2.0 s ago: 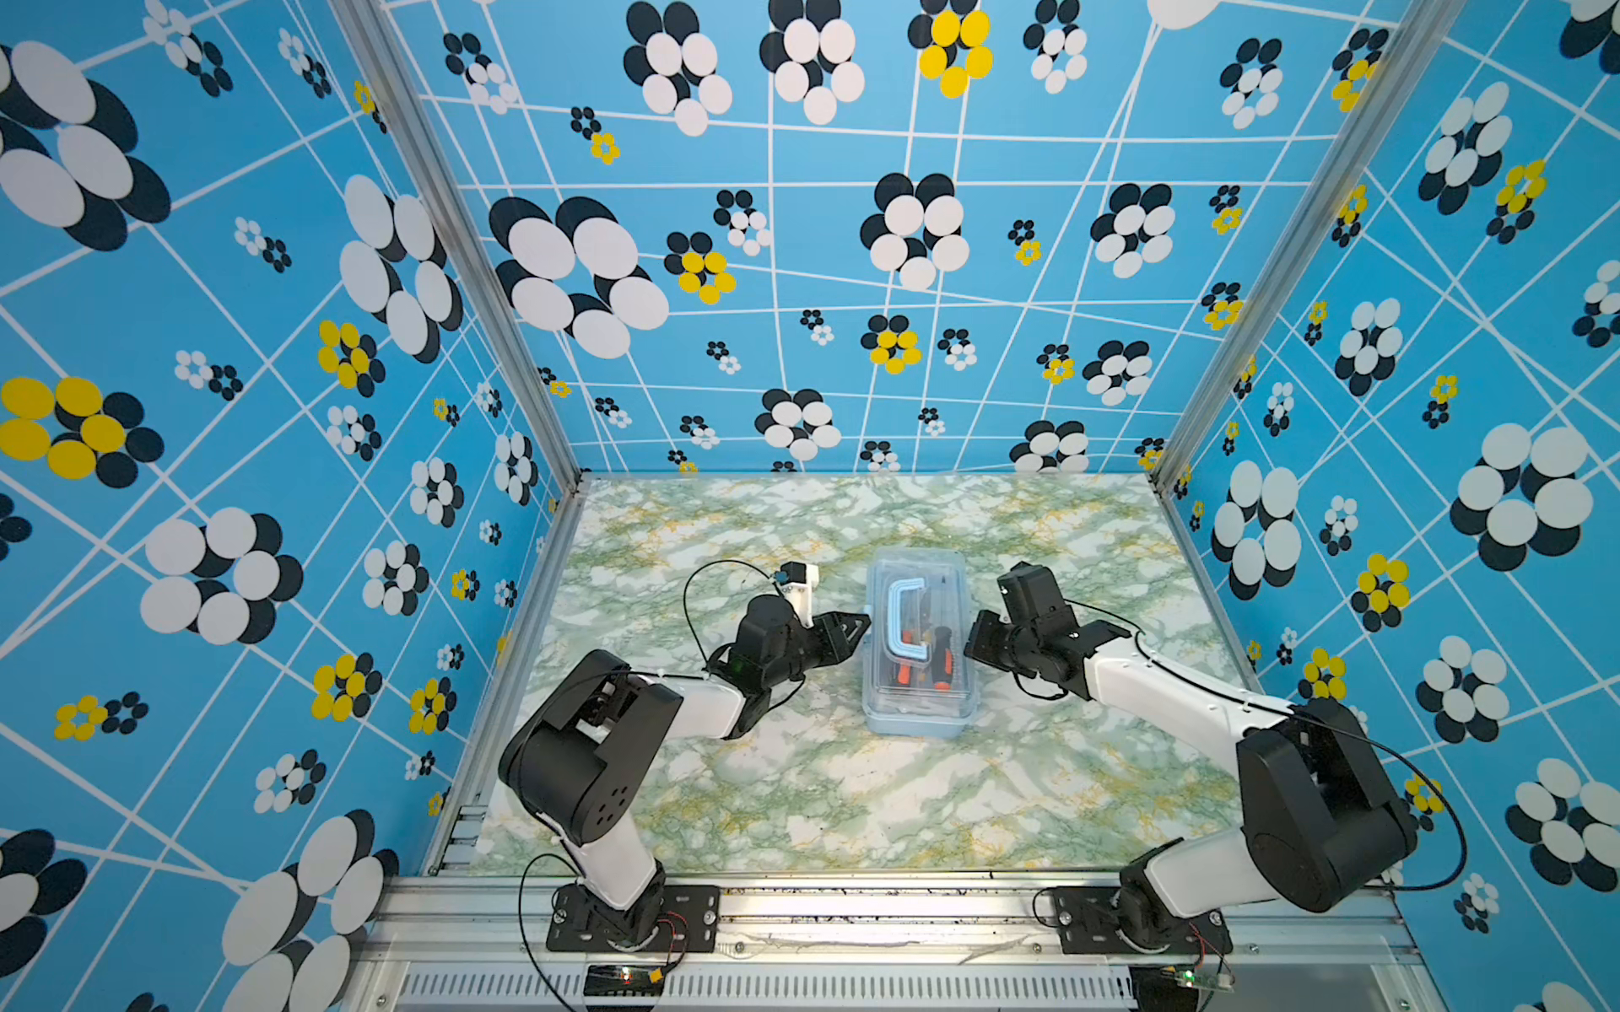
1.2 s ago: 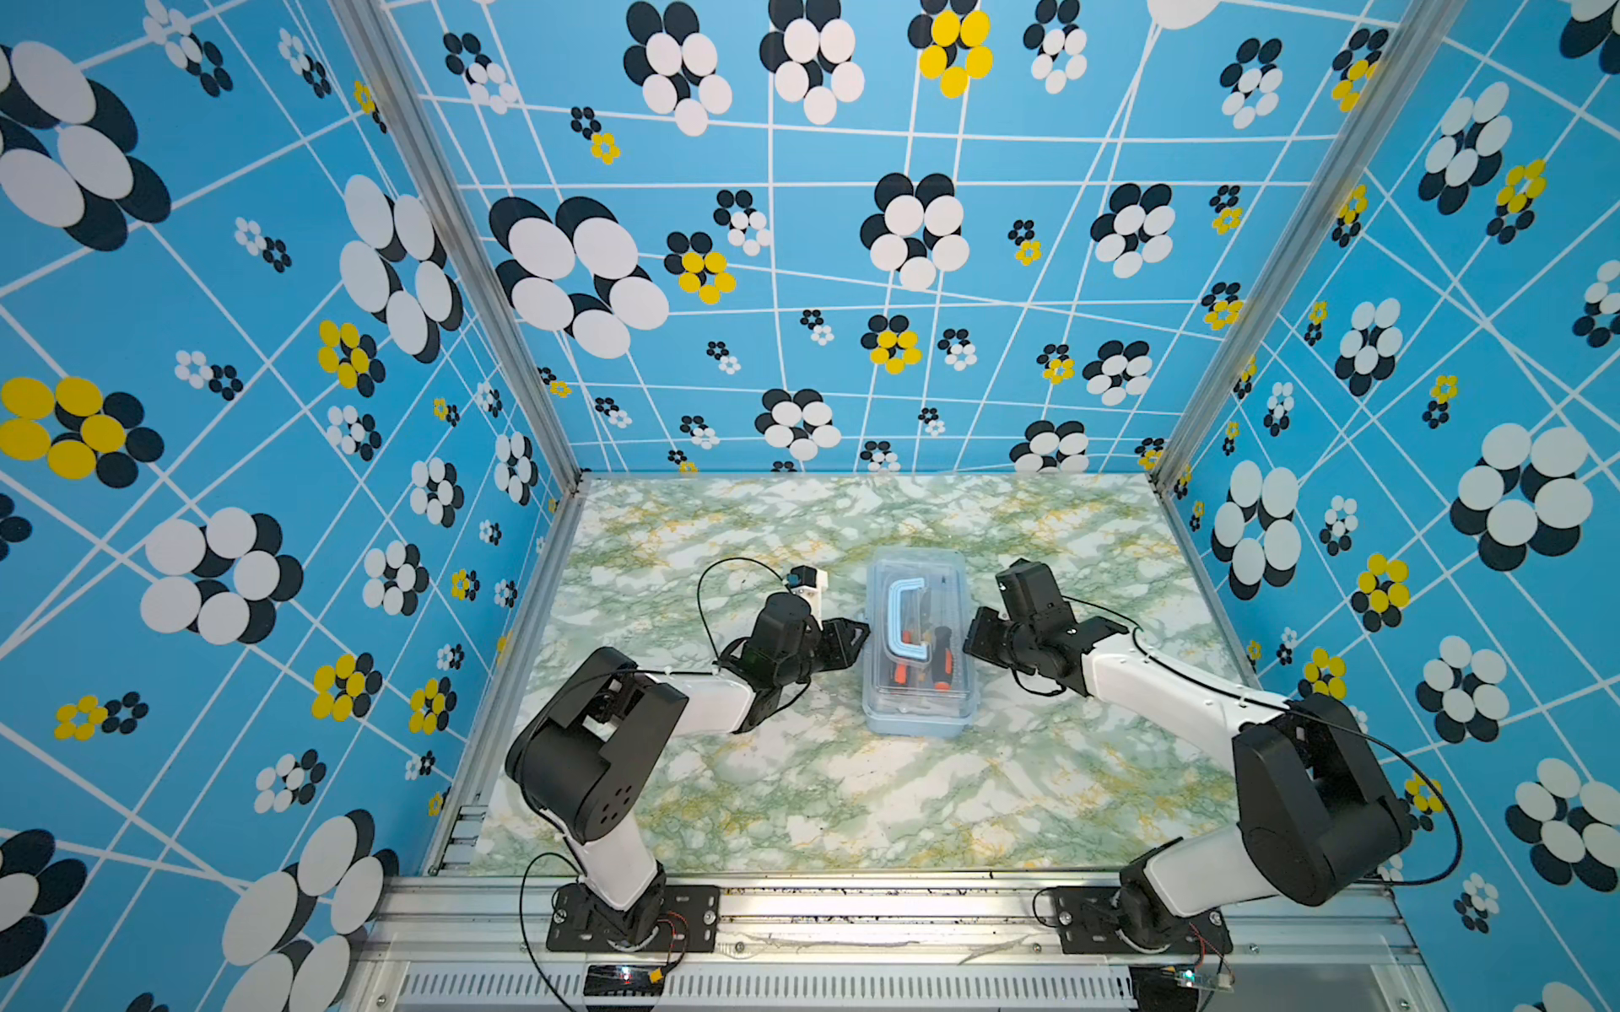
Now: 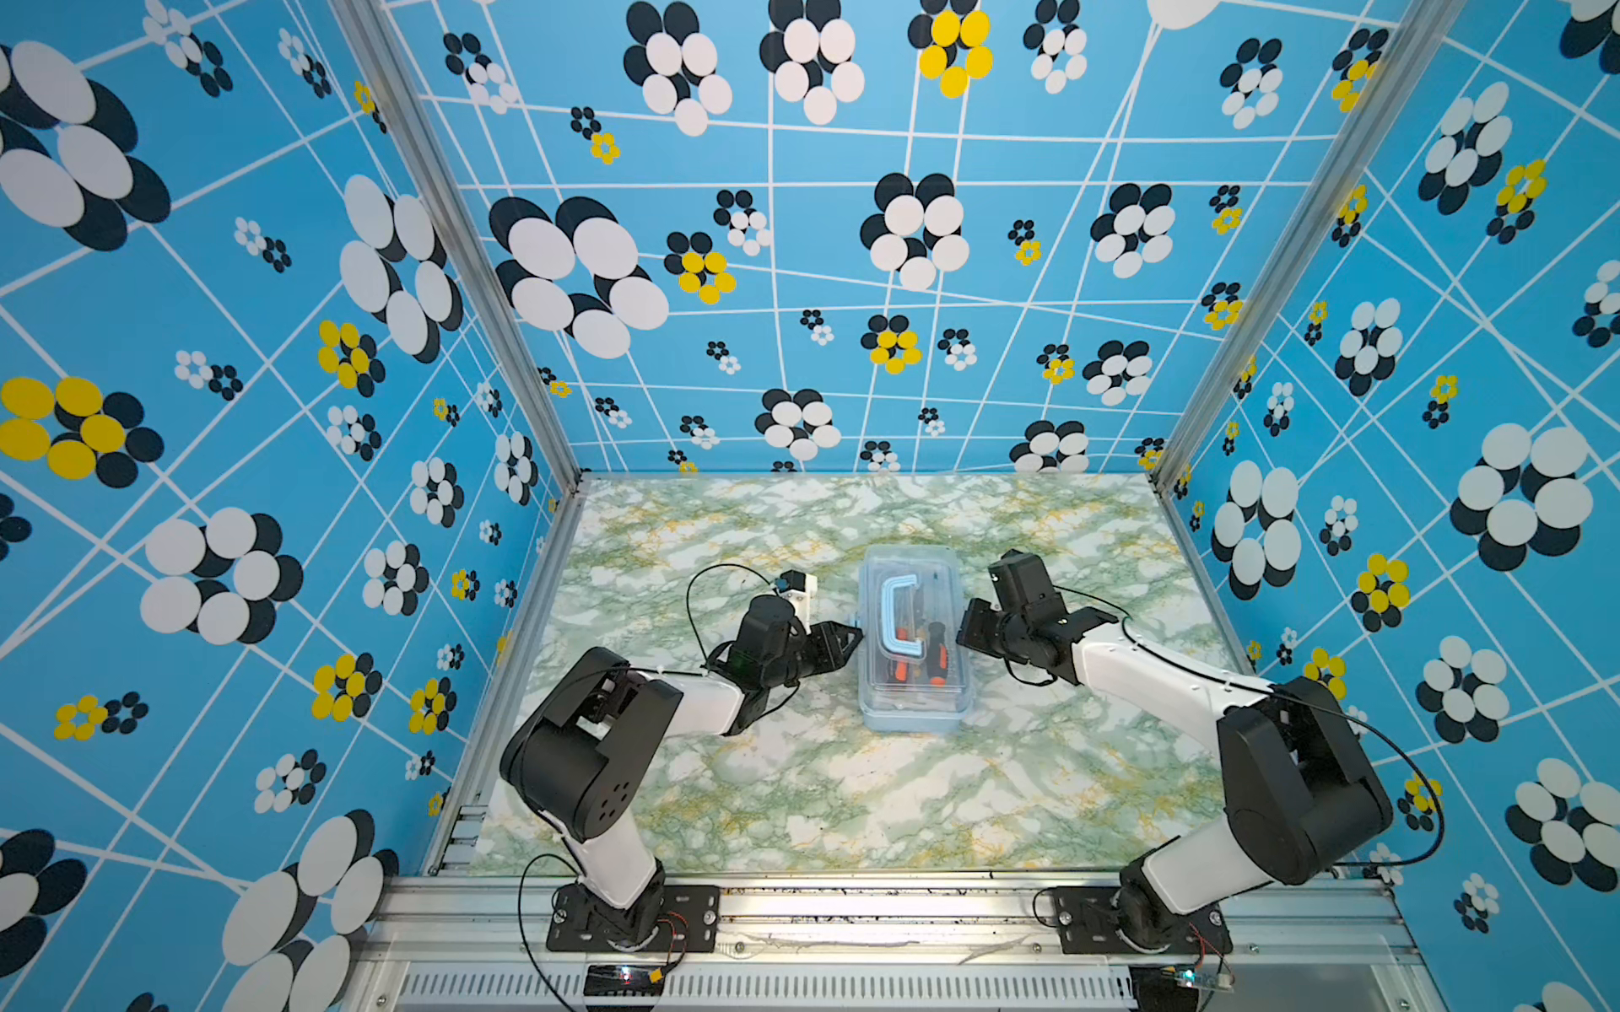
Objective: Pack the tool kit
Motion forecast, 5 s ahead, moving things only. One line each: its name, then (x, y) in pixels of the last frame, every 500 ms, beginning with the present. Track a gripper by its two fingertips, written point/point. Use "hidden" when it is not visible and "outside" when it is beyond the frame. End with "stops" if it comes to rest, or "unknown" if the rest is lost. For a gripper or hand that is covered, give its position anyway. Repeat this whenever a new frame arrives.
robot's right gripper: (965, 627)/(966, 628) (950, 600)/(951, 600) (948, 599)/(949, 599) (947, 599)/(948, 599) (947, 599)/(948, 599) (946, 599)/(947, 599) (946, 599)/(947, 599) (946, 599)/(947, 599) (944, 584)/(945, 584) (889, 595)/(890, 595) (879, 601)/(880, 601)

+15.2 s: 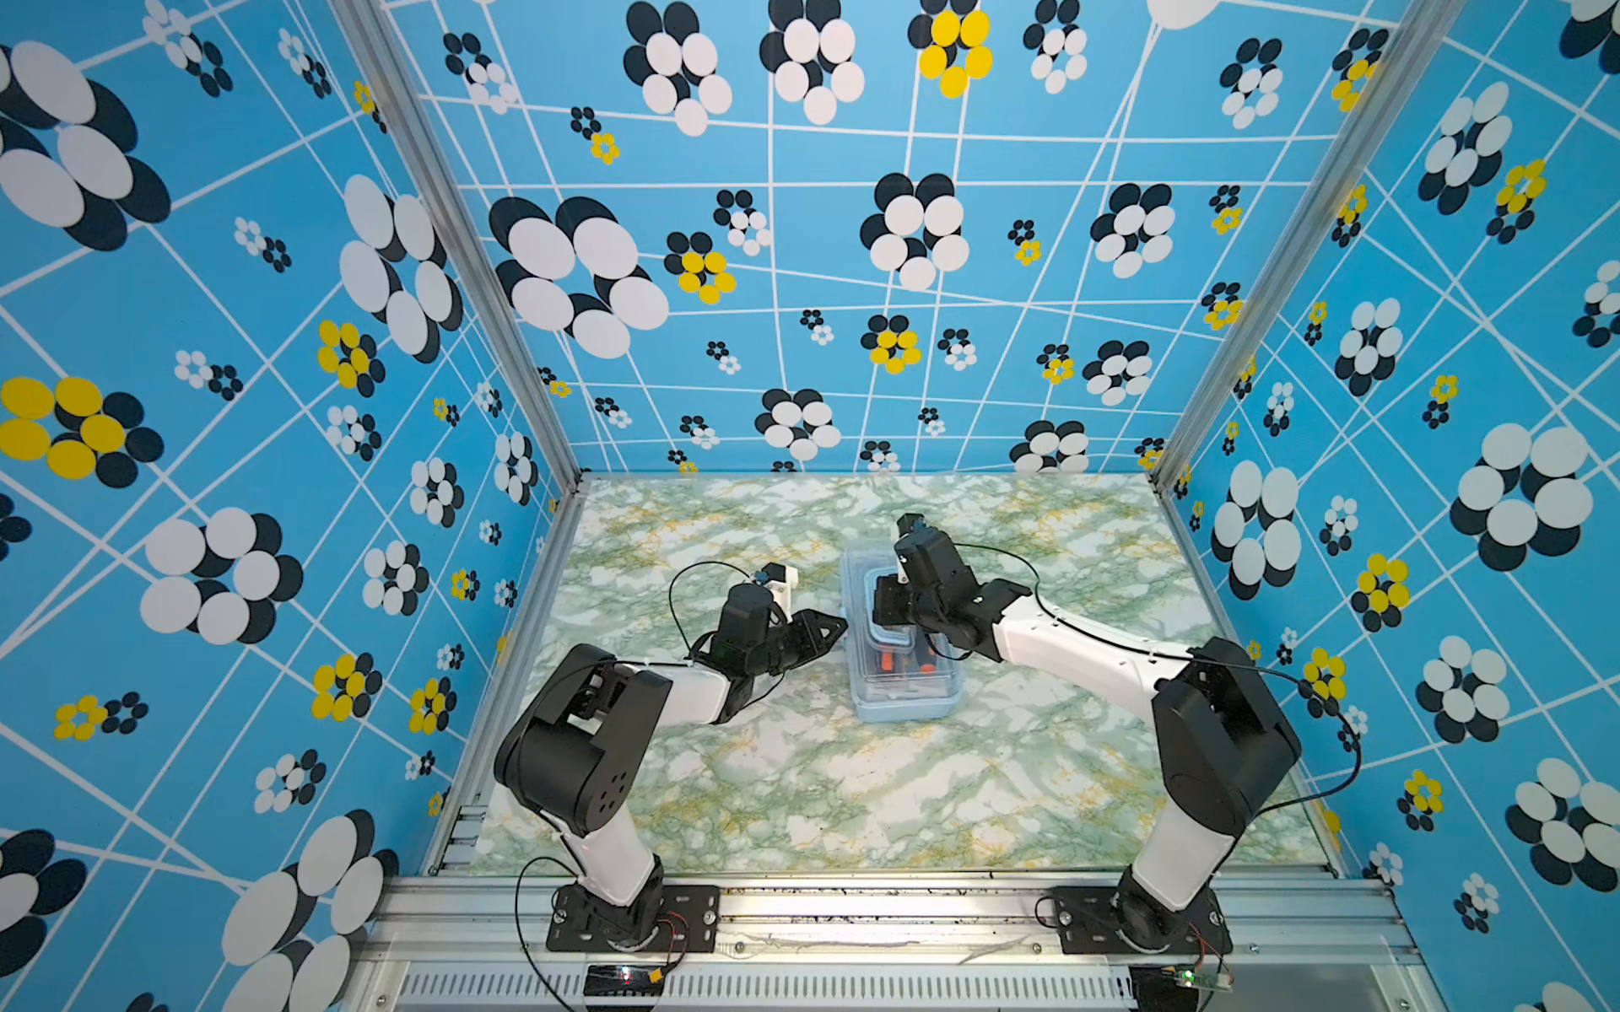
robot's left gripper: (840, 629)/(847, 626) (840, 622)/(846, 619) (840, 626)/(850, 621) (839, 621)/(846, 618) (838, 627)/(848, 622) (830, 617)/(837, 613) (826, 627)/(834, 623) (823, 641)/(836, 634) (810, 640)/(820, 635) stops

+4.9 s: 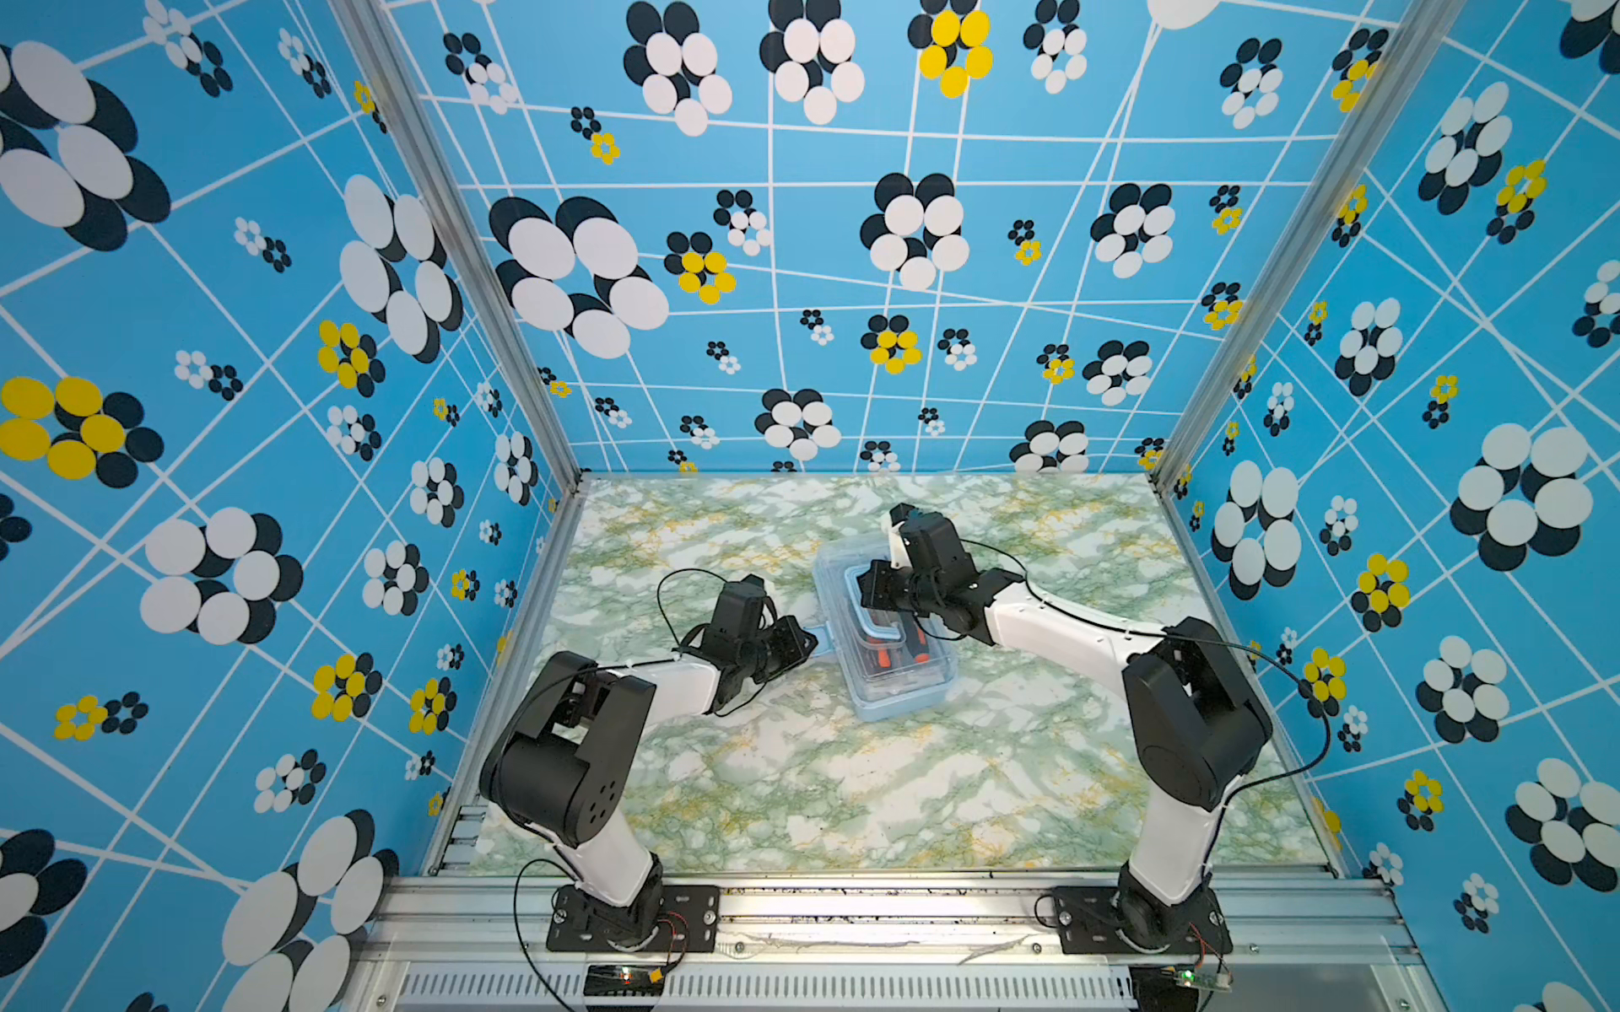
robot's right gripper: (856, 587)/(857, 587) (856, 587)/(857, 587) (856, 587)/(857, 587) (852, 586)/(853, 586) (851, 586)/(853, 586) (851, 587)/(852, 587) (851, 587)/(852, 587) (851, 587)/(852, 587) (851, 587)/(852, 587) (852, 586)/(852, 586) (898, 612)/(900, 612)

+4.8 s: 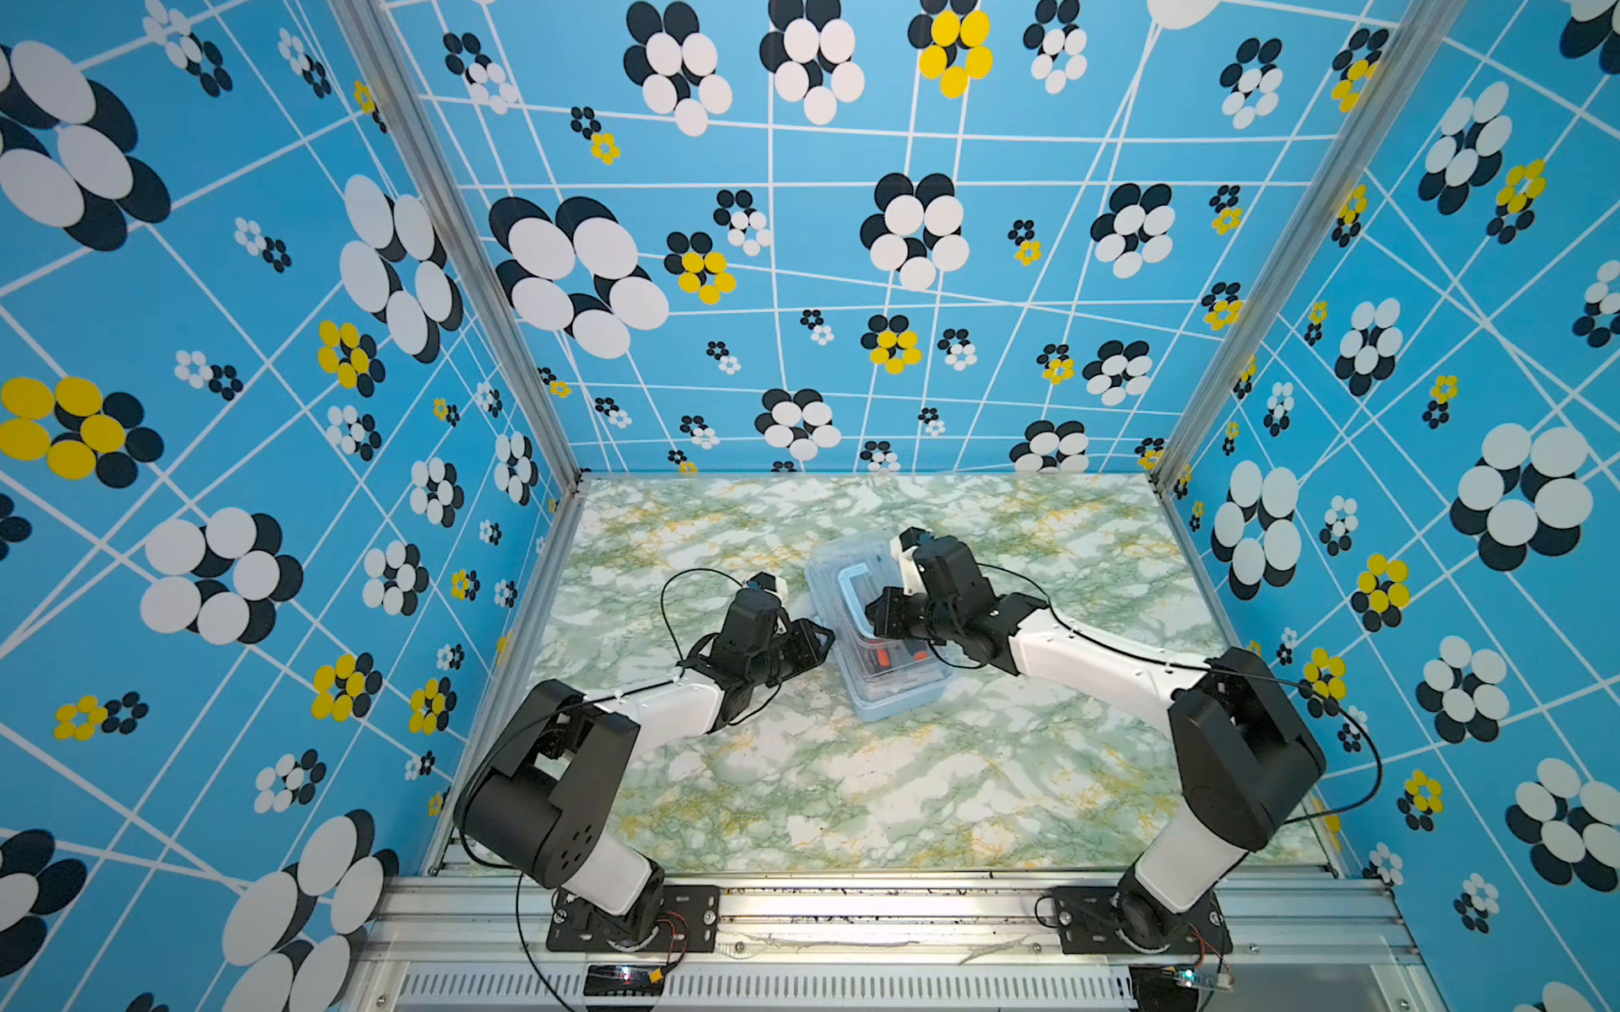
robot's right gripper: (868, 611)/(869, 611) (944, 615)/(948, 616) (924, 610)/(926, 611) (927, 620)/(928, 621) stops

